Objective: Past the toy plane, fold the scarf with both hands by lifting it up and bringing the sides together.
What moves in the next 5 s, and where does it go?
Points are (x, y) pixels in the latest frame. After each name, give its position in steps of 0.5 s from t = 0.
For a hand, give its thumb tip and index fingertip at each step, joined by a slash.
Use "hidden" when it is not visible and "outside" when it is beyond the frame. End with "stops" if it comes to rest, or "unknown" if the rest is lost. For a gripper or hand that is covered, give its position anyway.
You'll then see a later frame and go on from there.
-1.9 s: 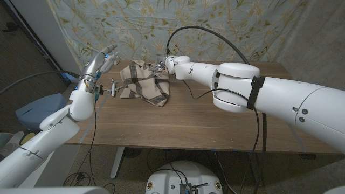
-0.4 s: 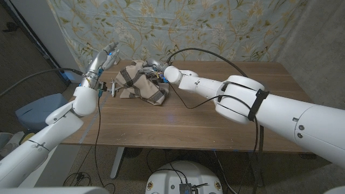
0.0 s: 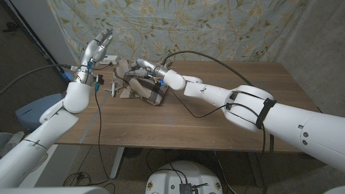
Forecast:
beige plaid scarf: (141, 84) (137, 89) (135, 95) stops
left robot hand: (112, 37)/(112, 30) (103, 31)/(103, 19) (101, 29)/(99, 16) (105, 35)/(104, 22) (111, 44)/(111, 33) (114, 49)/(114, 38) (116, 52)/(117, 41) (121, 58)/(118, 47) (125, 67)/(118, 55) (119, 79)/(108, 65) (111, 81)/(97, 70)
right robot hand: (127, 73)/(129, 68) (114, 95)/(113, 88) (117, 103)/(114, 98) (127, 87)/(124, 77) (134, 80)/(128, 69) (138, 81)/(134, 72) (142, 84)/(140, 78) (141, 80)/(139, 75) (137, 71)/(133, 67) (131, 65)/(128, 63) (129, 63)/(125, 61)

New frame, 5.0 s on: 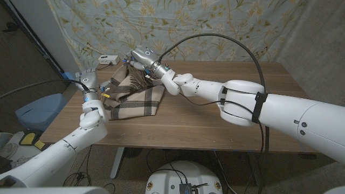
beige plaid scarf: (134, 93) (134, 93) (134, 93) (134, 93) (134, 93) (134, 91) (132, 90) (130, 89) (126, 94) stops
left robot hand: (111, 81)/(96, 70) (119, 81)/(105, 67) (126, 80)/(111, 66) (124, 77)/(111, 63) (126, 76)/(116, 63) (125, 76)/(116, 67) (115, 73)/(108, 64) (106, 70)/(100, 63) (101, 72)/(89, 70) (101, 66)/(88, 63) (107, 54)/(96, 51)
right robot hand: (129, 63)/(125, 61) (130, 63)/(127, 61) (131, 63)/(127, 61) (128, 63)/(124, 61) (128, 62)/(123, 60) (129, 61)/(126, 57) (130, 59)/(129, 51) (131, 58)/(132, 47) (137, 57)/(139, 48) (142, 53)/(143, 47) (149, 48)/(150, 43)

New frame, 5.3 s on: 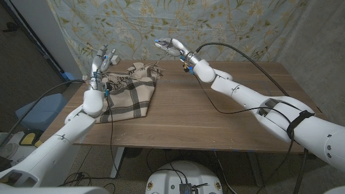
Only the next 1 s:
left robot hand: (114, 50)/(106, 46) (122, 54)/(118, 47) (127, 56)/(126, 48)
right robot hand: (156, 45)/(156, 40) (173, 45)/(171, 39) (183, 45)/(181, 38)

